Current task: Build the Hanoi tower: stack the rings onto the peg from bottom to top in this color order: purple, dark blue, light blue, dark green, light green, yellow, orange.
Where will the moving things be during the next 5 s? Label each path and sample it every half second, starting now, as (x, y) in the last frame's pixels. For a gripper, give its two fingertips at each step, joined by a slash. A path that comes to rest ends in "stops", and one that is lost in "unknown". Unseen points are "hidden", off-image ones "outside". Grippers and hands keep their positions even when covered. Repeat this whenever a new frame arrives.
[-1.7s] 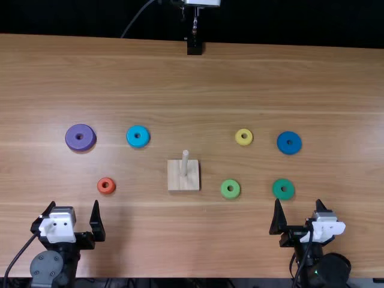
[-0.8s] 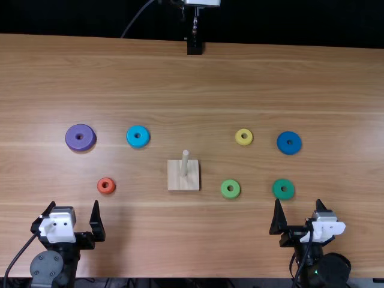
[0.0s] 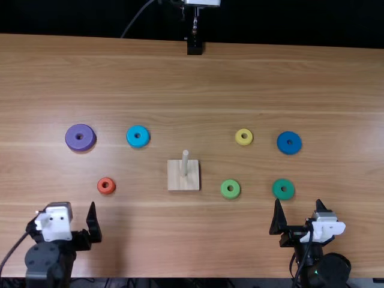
robot's left gripper: (53, 205)/(94, 203) (39, 155)/(84, 151) (44, 124)/(84, 119) (59, 136)/(94, 133) (70, 134)/(103, 135) (63, 132)/(97, 138) (56, 132)/(90, 137) (60, 134)/(94, 140) (65, 138)/(98, 143) stops

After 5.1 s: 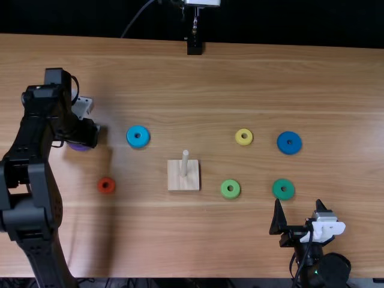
purple ring: (80, 137) (76, 136) hidden (146, 153) hidden hidden hidden hidden hidden (184, 174) (184, 174)
robot's left gripper: (67, 137)/(95, 142) (60, 133)/(91, 140) (78, 149)/(110, 160) (113, 145)/(145, 159) (142, 148)/(173, 164) (161, 148)/(191, 165) (168, 150)/(198, 166) (172, 147)/(201, 163) (170, 147)/(202, 164) (167, 146)/(202, 164) (155, 130)/(191, 145)

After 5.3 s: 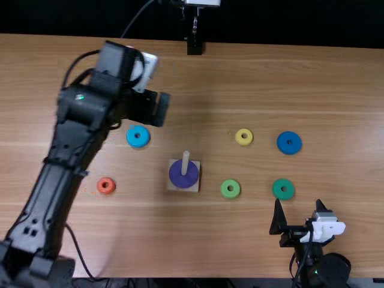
robot's left gripper: (128, 95)/(167, 105) (70, 107)/(111, 110) (56, 164)/(99, 166) (54, 198)/(96, 199) (60, 199)/(100, 200) stops
robot's right gripper: (277, 200)/(316, 199) (277, 200)/(316, 199) (277, 200)/(316, 199) (277, 200)/(316, 199) (277, 200)/(316, 199) (277, 200)/(316, 199) (277, 200)/(316, 199) (277, 200)/(316, 199) (285, 190)/(326, 190) (302, 129)/(345, 133) (287, 138)/(325, 142)

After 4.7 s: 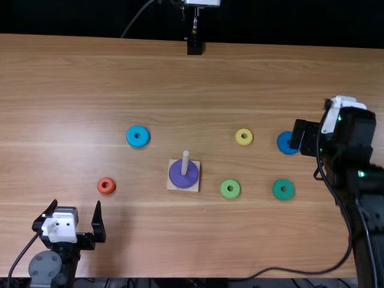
dark blue ring: (289, 143) (289, 143) hidden hidden (289, 143) (289, 143) (289, 143) (290, 143) (291, 143) (290, 143) (274, 145)
robot's right gripper: (297, 121)/(337, 126) (280, 145)/(316, 149) (264, 145)/(297, 153) (266, 132)/(298, 140) (274, 134)/(307, 142) (273, 134)/(305, 142) (273, 131)/(304, 140) (277, 134)/(307, 141) (280, 134)/(303, 140) (284, 125)/(309, 131) (261, 147)/(288, 148)

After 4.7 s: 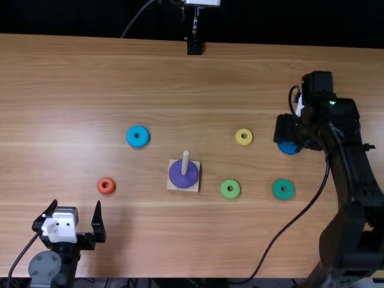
dark blue ring: (290, 142) (261, 147) (232, 151) (208, 154) (201, 153) (194, 151) (187, 151) (183, 158) (181, 172) stops
robot's right gripper: (276, 134)/(302, 138) (247, 148)/(275, 145) (207, 156)/(236, 146) (186, 154)/(214, 142) (179, 155)/(206, 142) (171, 152)/(198, 139) (167, 151)/(194, 138) (164, 154)/(191, 141) (160, 155)/(193, 138) (168, 117)/(205, 105) (235, 87)/(273, 87)

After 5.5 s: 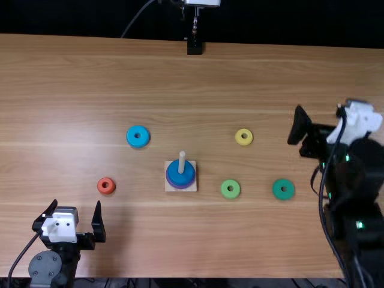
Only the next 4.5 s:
robot's left gripper: (60, 201)/(100, 203) (60, 201)/(100, 203) (60, 201)/(100, 203) (60, 201)/(100, 203) (60, 201)/(100, 203) (60, 201)/(100, 203) (69, 205)/(108, 209) (65, 181)/(107, 184) (88, 126)/(129, 132) (112, 129)/(148, 137)
robot's right gripper: (298, 106)/(342, 110) (296, 174)/(342, 174) (286, 192)/(328, 193) (281, 197)/(322, 197) (280, 200)/(320, 200) stops

